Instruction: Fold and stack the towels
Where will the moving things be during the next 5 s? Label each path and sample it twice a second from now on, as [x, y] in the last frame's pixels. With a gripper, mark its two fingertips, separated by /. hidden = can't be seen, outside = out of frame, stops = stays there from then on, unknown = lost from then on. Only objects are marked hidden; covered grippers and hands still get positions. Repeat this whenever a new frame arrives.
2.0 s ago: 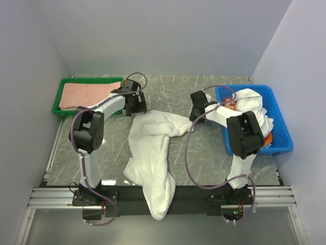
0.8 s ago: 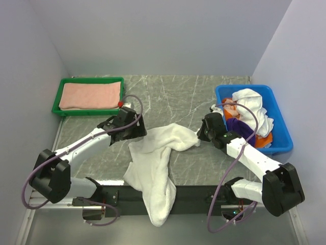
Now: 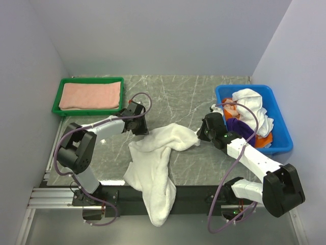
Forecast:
white towel: [156, 165] [156, 163] [156, 161] [155, 160] [155, 160] [155, 160] [158, 142] [163, 106] [168, 73] [194, 74] [248, 128]
robot's left gripper: [146, 133]/[148, 133] [143, 125]/[143, 125] [153, 131]/[163, 132] [135, 112]/[148, 110] [136, 113]/[146, 114] [139, 114]/[148, 115] [143, 114]/[143, 114] [130, 49]/[130, 49] [107, 8]/[107, 8] [56, 12]/[56, 12] [85, 36]/[90, 37]
robot's right gripper: [198, 133]/[198, 133] [198, 132]/[198, 132] [194, 131]/[194, 131] [196, 131]/[196, 131] [195, 132]/[195, 132] [195, 132]/[195, 132] [195, 126]/[195, 126] [212, 61]/[212, 61] [229, 11]/[229, 11] [273, 20]/[273, 20] [261, 38]/[261, 38]

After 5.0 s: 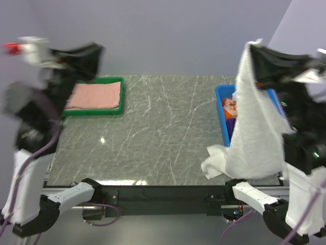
white towel: [251, 132] [194, 132] [191, 135] stops
robot's left gripper: [98, 42]/[103, 44] [130, 100]/[144, 99] [147, 123]/[159, 121] [157, 128]/[168, 127] [163, 129]/[173, 128] [166, 130]/[173, 128] [167, 133]/[174, 130] [167, 133]/[172, 129] [170, 128]/[175, 124] [171, 133]/[175, 129] [171, 130]/[171, 130]
robot's right gripper: [250, 40]/[250, 40] [174, 69]/[174, 69] [170, 81]/[170, 81] [171, 84]/[171, 84] [171, 85]/[171, 85] [172, 85]/[172, 85] [173, 87]/[173, 87] [174, 88]/[174, 88] [174, 89]/[174, 89] stops

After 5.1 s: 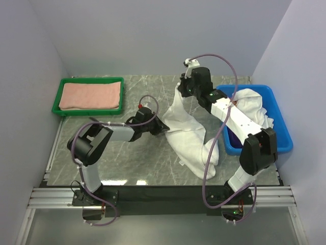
white towel: [192, 138] [171, 113] [163, 96] [171, 90] [170, 69] [177, 74] [186, 88] [187, 83] [187, 81] [186, 96] [173, 104]
robot's left gripper: [169, 128]/[169, 128] [146, 79]/[146, 79] [153, 80]/[153, 80] [136, 75]/[136, 75] [116, 30]/[116, 30] [89, 23]/[89, 23] [75, 31]/[75, 31] [97, 7]/[97, 7] [71, 45]/[71, 45] [76, 35]/[76, 35] [123, 20]/[123, 20]
robot's right gripper: [179, 88]/[179, 88] [197, 67]/[197, 67] [216, 49]/[216, 49] [215, 54]/[215, 54] [226, 31]/[226, 31] [264, 23]/[264, 23] [283, 30]/[283, 30] [256, 7]/[256, 7] [286, 43]/[286, 43] [285, 30]/[285, 30] [216, 10]/[216, 10]

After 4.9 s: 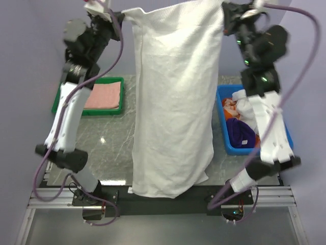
white towel: [174, 102] [165, 115] [165, 117] [165, 123] [165, 132] [166, 138] [166, 141] stops
robot's left gripper: [122, 13]/[122, 13] [126, 56]/[126, 56] [128, 61]/[128, 61] [126, 64]/[126, 64] [127, 90]/[127, 90] [125, 107]/[125, 107] [125, 128]/[125, 128] [127, 133]/[127, 133] [129, 138]/[132, 139] [121, 123]/[134, 127] [140, 115]/[147, 114]
robot's right gripper: [225, 1]/[225, 1] [191, 51]/[191, 51] [192, 58]/[192, 58] [197, 65]/[197, 65] [202, 93]/[202, 93] [204, 115]/[204, 115] [203, 131]/[203, 131] [201, 142]/[201, 142] [202, 147]/[204, 148] [201, 133]/[211, 135] [189, 122]/[196, 124]

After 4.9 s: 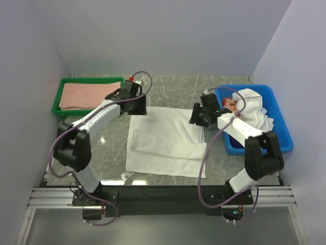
white towel: [166, 142] [167, 138] [162, 129] [160, 125] stops
robot's left gripper: [139, 113]/[147, 113] [139, 107]/[146, 106] [134, 92]/[144, 87] [129, 86]/[143, 81] [108, 115]/[124, 111] [105, 122]/[121, 118] [104, 121]/[120, 117] [103, 120]/[119, 117] [100, 121]/[117, 117] [90, 122]/[107, 115] [90, 122]/[107, 115]
robot's right gripper: [190, 122]/[197, 123] [183, 108]/[189, 111] [180, 92]/[188, 96] [187, 102]/[197, 104] [188, 119]/[197, 119] [186, 130]/[191, 130] [183, 146]/[184, 145] [183, 163]/[187, 161] [160, 131]/[173, 124] [146, 126]/[156, 120] [143, 128]/[149, 124]

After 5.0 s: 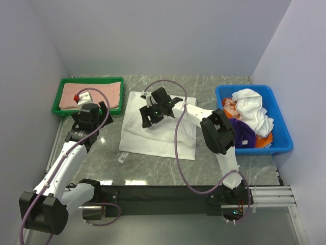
robot's left gripper: [90, 122]/[107, 115] [90, 122]/[107, 115] [91, 122]/[108, 115] [104, 134]/[119, 127] [113, 147]/[124, 142] [119, 150]/[124, 148] [120, 149]/[122, 148] [119, 149]/[121, 148] [119, 148]/[119, 148] [117, 148]/[118, 147] [115, 152]/[119, 149]
robot's right gripper: [143, 127]/[150, 123] [142, 136]/[145, 134] [138, 157]/[142, 152] [166, 136]/[174, 135] [186, 142]/[193, 144] [192, 148]/[198, 151] [193, 150]/[196, 152] [192, 152]/[194, 153] [196, 149]/[196, 149] [196, 151]/[196, 151] [196, 152]/[197, 152]

